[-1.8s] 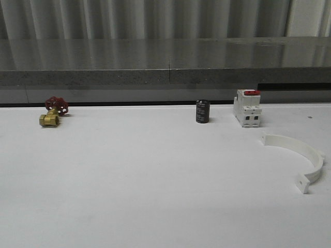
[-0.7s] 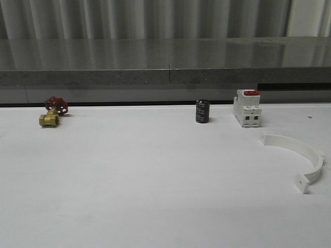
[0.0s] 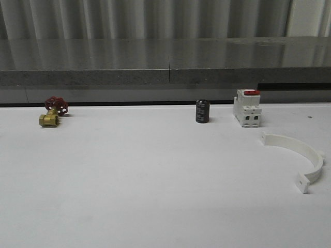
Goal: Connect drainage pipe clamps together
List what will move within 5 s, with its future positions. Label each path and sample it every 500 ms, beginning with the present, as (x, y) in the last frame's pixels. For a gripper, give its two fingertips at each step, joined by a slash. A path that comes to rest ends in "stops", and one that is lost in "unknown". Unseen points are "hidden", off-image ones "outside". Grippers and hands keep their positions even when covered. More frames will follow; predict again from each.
white half-ring pipe clamp: hidden hidden hidden hidden hidden hidden hidden (1, 133) (42, 119) (115, 147) (121, 155)
robot's left gripper: outside outside outside outside outside outside outside outside (10, 126)/(20, 125) (91, 150)/(100, 149) (103, 157)/(112, 157)

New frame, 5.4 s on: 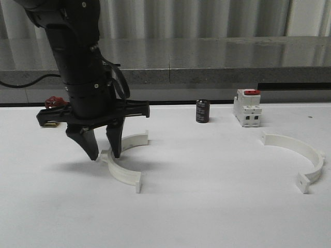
robot's left gripper: (99, 158)/(117, 157) (90, 136)/(121, 136) outside/(29, 6) outside outside outside stops
robot's right gripper: outside outside outside outside outside outside outside outside outside (328, 131)/outside (314, 154)/outside

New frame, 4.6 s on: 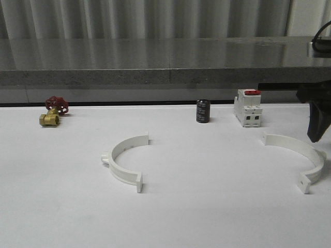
white half-ring pipe clamp: (295, 161) (295, 161) (296, 161) (288, 159) (237, 146) (200, 142) (185, 150) (172, 156) (170, 156) (168, 156) (167, 157)
robot's right gripper: (323, 139)/outside (312, 157)/outside (322, 161)/outside (316, 158)/(330, 159) (235, 131)/(247, 134) (200, 143)/(212, 144) (188, 157)/(200, 159) (182, 156)/(194, 158) (181, 157)/(193, 159) (179, 157)/(191, 159) (174, 156)/(193, 160)

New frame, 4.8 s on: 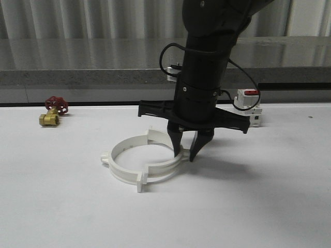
robot's right gripper: (178, 157)/(190, 159) (167, 154)/(197, 160) (160, 115)/(190, 119) (272, 55)/(308, 58) outside outside outside outside outside outside outside

